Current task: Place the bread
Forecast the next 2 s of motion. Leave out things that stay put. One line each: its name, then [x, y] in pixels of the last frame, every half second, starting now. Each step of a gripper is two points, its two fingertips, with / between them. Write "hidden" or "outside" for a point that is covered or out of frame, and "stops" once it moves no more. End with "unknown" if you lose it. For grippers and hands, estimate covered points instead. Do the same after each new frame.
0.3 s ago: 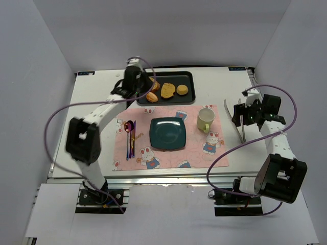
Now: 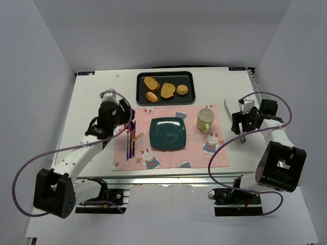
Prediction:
metal tongs: [237, 121] [237, 121] [236, 117] [217, 87] [203, 88]
robot's left gripper: [125, 114]/[134, 111] [121, 130]/[129, 125] [120, 130]/[129, 126] [120, 129]/[129, 125] [121, 128]/[129, 123]
robot's right gripper: [233, 129]/[245, 125] [235, 130]/[248, 127] [238, 124]/[240, 123] [220, 85]/[224, 83] [203, 95]/[206, 94]

